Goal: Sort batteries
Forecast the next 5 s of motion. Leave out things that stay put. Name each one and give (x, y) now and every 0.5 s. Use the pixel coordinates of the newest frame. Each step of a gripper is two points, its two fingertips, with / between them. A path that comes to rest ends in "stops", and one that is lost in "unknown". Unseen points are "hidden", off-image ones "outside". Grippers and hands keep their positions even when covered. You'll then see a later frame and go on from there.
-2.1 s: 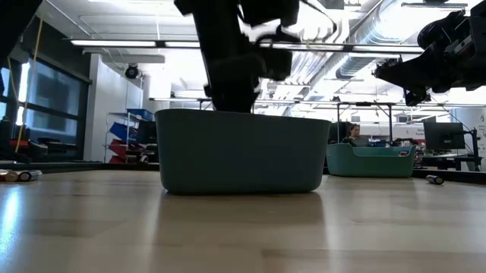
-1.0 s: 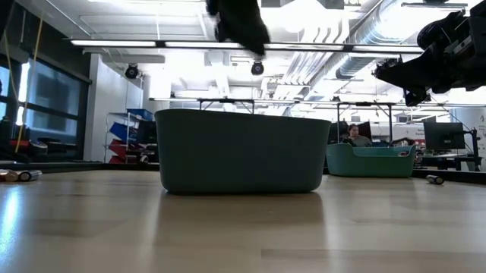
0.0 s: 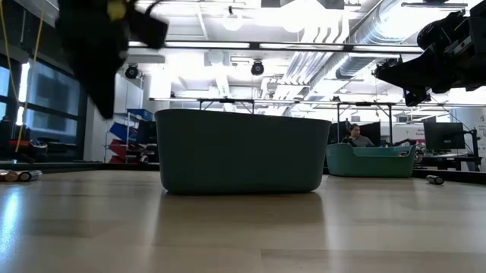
black and silver battery: (30, 176) (30, 176) (30, 176) (30, 176) (29, 176) (36, 176) (63, 175) (103, 176) (141, 175) hidden hidden
copper-top battery: (7, 176) (7, 176) (7, 176) (7, 176) (7, 176) (17, 176) (50, 176) (92, 175) (129, 175) (160, 175) hidden
black and silver battery: hidden hidden hidden hidden hidden hidden (34, 176) (79, 176) (116, 176) (149, 175) hidden
dark cylindrical battery: hidden hidden hidden hidden hidden hidden hidden (24, 175) (30, 174) (33, 171) (152, 104)
robot's left gripper: (109, 121)/(109, 123) (46, 126)/(54, 125) outside outside outside outside (11, 168)/(12, 175) (36, 153)/(36, 159) (30, 171)/(17, 177) (34, 175)/(32, 176) (161, 103)/(162, 103)

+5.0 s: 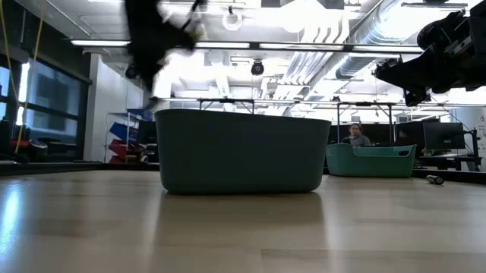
dark cylindrical battery: hidden (0, 174) (0, 174) (1, 174) (1, 174) (1, 174) (9, 174) (35, 170) (94, 152) (190, 125) (248, 108)
robot's left gripper: (161, 103)/(162, 103) (240, 137)/(241, 137) (238, 159)/(240, 159) (225, 101)/(229, 101) (80, 99)/(79, 102) (21, 140)/outside (21, 172)/outside (15, 179)/(7, 179) (74, 139)/(71, 140) (213, 65)/(214, 64) (238, 146)/(238, 145)

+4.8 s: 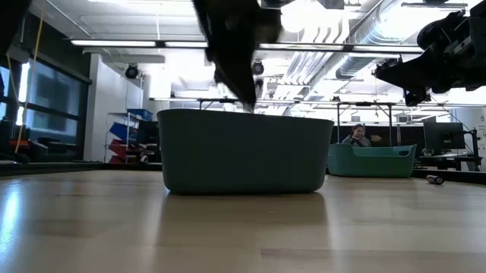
robot's left gripper: (250, 109)/(251, 108) (232, 161)/(232, 160) (209, 106)/(210, 105) (97, 101)/(98, 104) outside outside outside outside outside (9, 164)/(9, 164) (3, 138)/outside

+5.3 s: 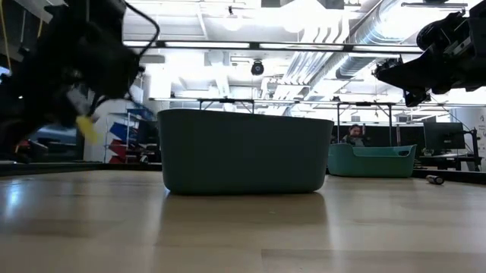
dark green plastic bin: (245, 152) (245, 152) (245, 152) (265, 152) (295, 152) stops
dark cylindrical battery: hidden hidden hidden (71, 127) (210, 68) (306, 70) hidden hidden hidden hidden hidden
robot's left gripper: outside outside outside (89, 127)/(86, 128) (246, 10)/(247, 7) (292, 122)/(294, 120) (276, 146)/(281, 143) (238, 86)/(244, 83) (63, 24)/(75, 17) outside outside

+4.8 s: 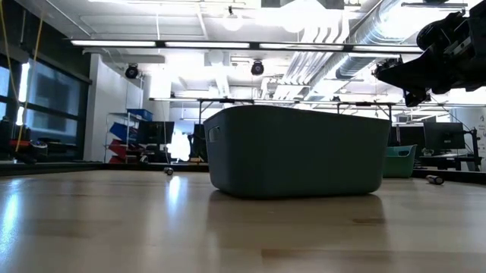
silver battery: hidden hidden hidden hidden hidden hidden hidden hidden hidden (55, 102) (282, 104)
robot's left gripper: outside outside outside outside outside outside outside outside outside (56, 106)/(59, 105) (277, 107)/(280, 106)

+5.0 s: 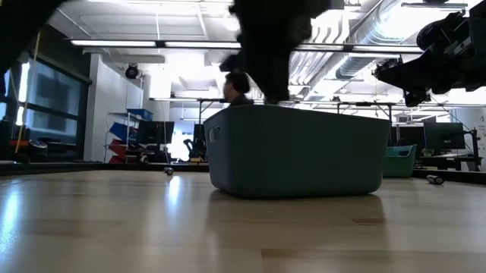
silver battery: (282, 104) hidden hidden (256, 57) hidden hidden hidden hidden hidden hidden hidden
robot's left gripper: (277, 107)/(280, 106) (283, 162)/(286, 161) (288, 167)/(297, 166) (260, 77)/(272, 73) (97, 58)/(97, 54) outside outside outside outside outside outside

